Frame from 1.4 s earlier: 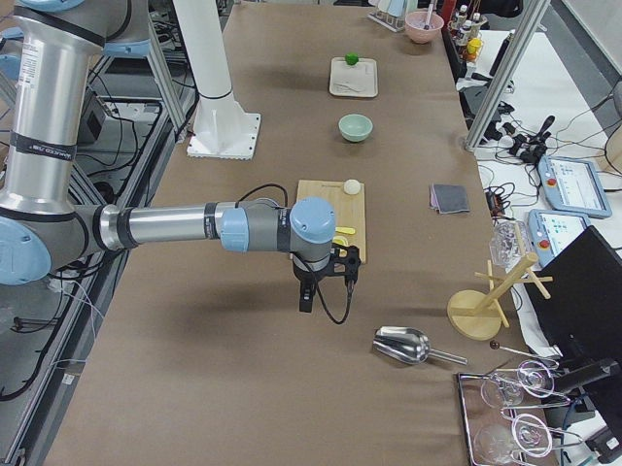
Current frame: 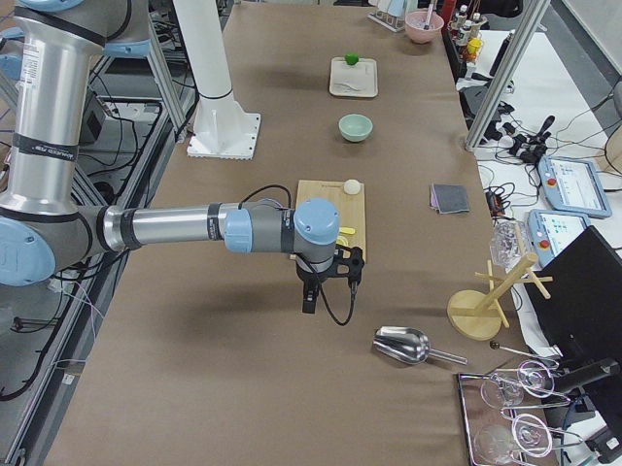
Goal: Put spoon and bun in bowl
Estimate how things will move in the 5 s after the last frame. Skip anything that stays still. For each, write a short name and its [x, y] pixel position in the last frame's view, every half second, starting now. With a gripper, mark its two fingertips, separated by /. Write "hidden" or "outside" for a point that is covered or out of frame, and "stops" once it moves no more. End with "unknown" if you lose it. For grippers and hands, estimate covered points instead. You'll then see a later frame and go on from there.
robot's left gripper: outside outside outside outside outside [372, 11]/[368, 16] [364, 43]/[359, 50] [356, 61]/[349, 69] [352, 74]/[346, 82] [351, 79]/[345, 87] [350, 82]/[345, 88]
robot's right gripper: [314, 274]/[310, 306] [314, 274]/[310, 307] [316, 273]/[311, 306] [316, 273]/[312, 306] [340, 254]/[340, 286] [356, 223]/[361, 254] [359, 218]/[367, 247] [361, 210]/[367, 237] [357, 206]/[363, 232] [358, 199]/[363, 223] [357, 194]/[362, 219]

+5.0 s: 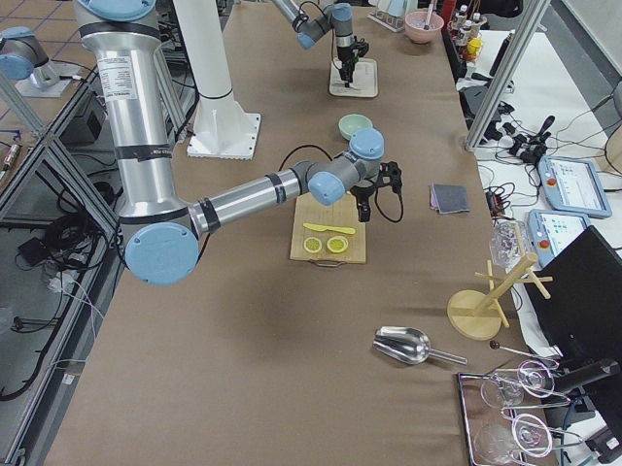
white round bun: hidden hidden [352, 186] [352, 186] [355, 183] [365, 171] [366, 158] [366, 145] [362, 126] [359, 109] [362, 113]
white spoon: [349, 86] [356, 78] [364, 69] [371, 69] [375, 75] [375, 83] hidden hidden hidden [346, 129] [346, 129]
robot's left gripper: [349, 83]/[345, 87] [344, 82]/[344, 82] [354, 71]/[353, 71] [366, 73]/[365, 74] [367, 78]/[367, 78] [368, 91]/[368, 91] [353, 114]/[353, 114] [345, 118]/[345, 120] [348, 88]/[346, 94] [359, 44]/[355, 52] [363, 31]/[361, 40]
robot's right gripper: [357, 194]/[362, 219] [357, 192]/[361, 217] [355, 182]/[359, 205] [349, 174]/[352, 193] [348, 183]/[350, 194] [362, 169]/[362, 173] [367, 154]/[367, 158] [364, 147]/[364, 150] [359, 123]/[358, 126] [357, 107]/[357, 110] [362, 103]/[362, 115]

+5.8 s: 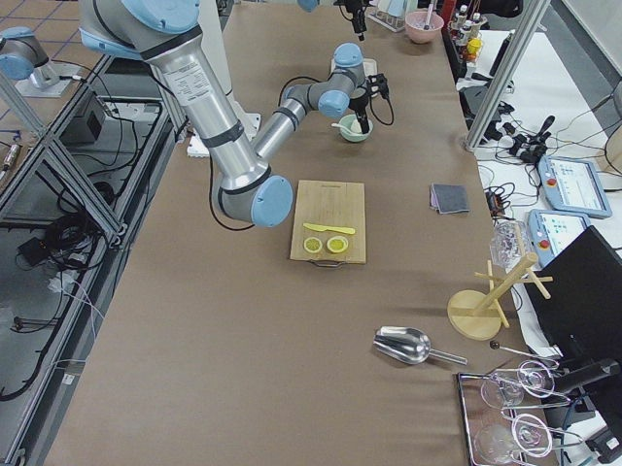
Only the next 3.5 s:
robot's left gripper: [363, 32]/[361, 41] [366, 22]/[366, 32] outside outside outside stops
robot's right gripper: [360, 114]/[366, 133] [374, 180]/[383, 200] [377, 249]/[386, 278] [361, 314]/[365, 350] [358, 318]/[358, 355] [362, 306]/[360, 342] [363, 285]/[357, 319] [361, 285]/[356, 319]

